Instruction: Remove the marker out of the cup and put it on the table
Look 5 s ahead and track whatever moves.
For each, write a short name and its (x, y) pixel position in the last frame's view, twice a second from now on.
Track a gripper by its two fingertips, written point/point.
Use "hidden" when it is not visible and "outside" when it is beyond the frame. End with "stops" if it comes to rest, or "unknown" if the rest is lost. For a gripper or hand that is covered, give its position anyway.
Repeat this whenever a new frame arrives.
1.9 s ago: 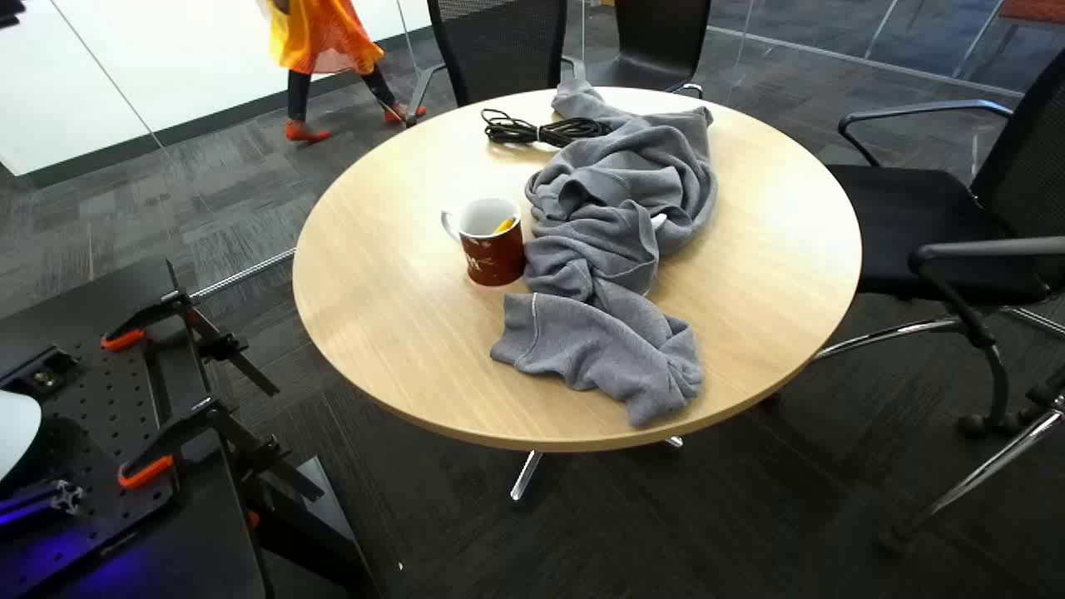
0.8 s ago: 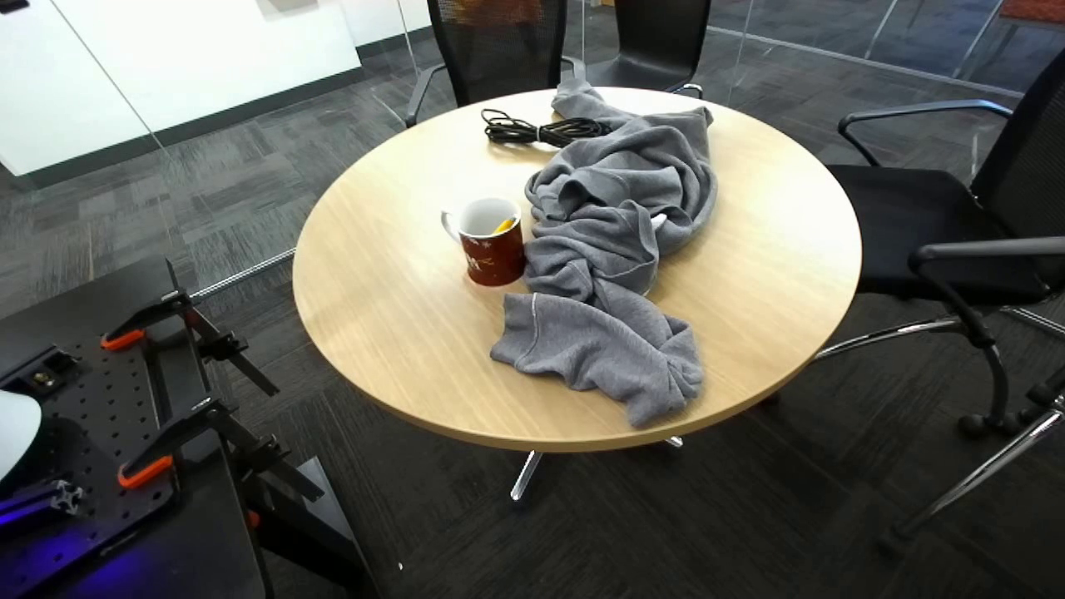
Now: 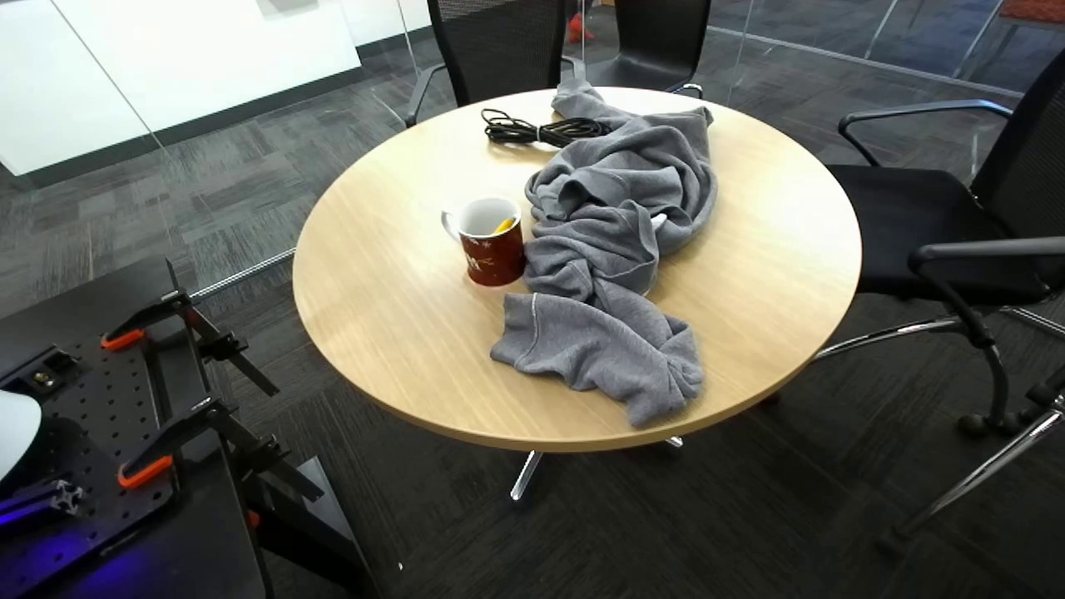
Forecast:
gripper: outside (199, 8)/(244, 5) (256, 39)/(311, 30) (318, 80)/(373, 63) (334, 109)/(387, 83) (336, 114)/(390, 88) (338, 139)/(392, 110) (351, 167)/(411, 137) (385, 182)/(443, 150) (420, 169)/(464, 128) (420, 174)/(464, 134)

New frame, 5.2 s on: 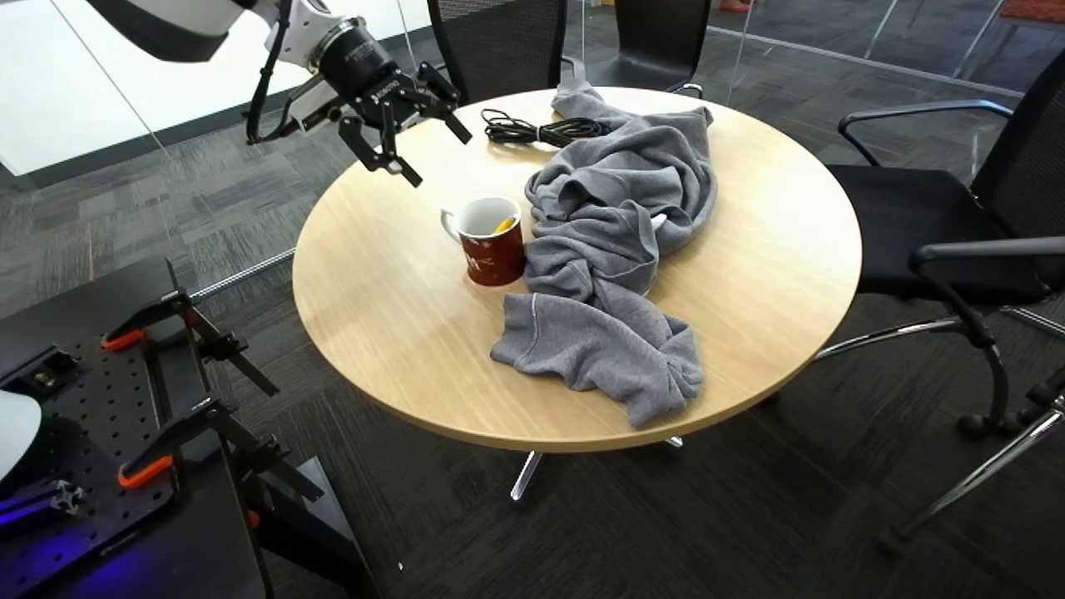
gripper: (421, 183)/(465, 143) (432, 204)/(478, 166) (459, 210)/(487, 187) (470, 217)/(496, 194) (480, 222)/(503, 202) (488, 224)/(509, 205) (494, 225)/(515, 207) (496, 229)/(517, 210) (497, 232)/(518, 215) (506, 237)/(513, 231) (506, 233)/(513, 226)

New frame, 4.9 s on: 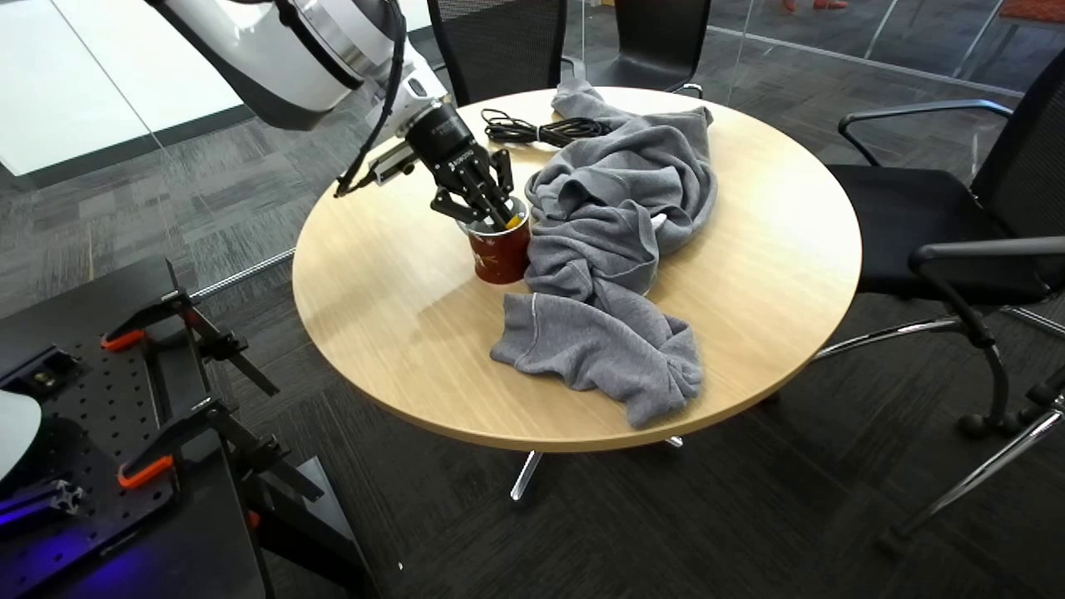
yellow marker: (501, 235) (498, 208) (488, 142) (468, 81) (441, 61) (419, 83) (410, 135) (414, 183) (416, 204) (418, 225) (418, 225)
gripper: (506, 236)/(513, 229) (504, 208)/(512, 201) (492, 148)/(499, 141) (470, 80)/(475, 73) (444, 56)/(447, 49) (424, 81)/(424, 76) (420, 132)/(418, 129) (426, 179)/(423, 176) (429, 211)/(427, 208) (436, 212)/(429, 201) (444, 151)/(433, 139)

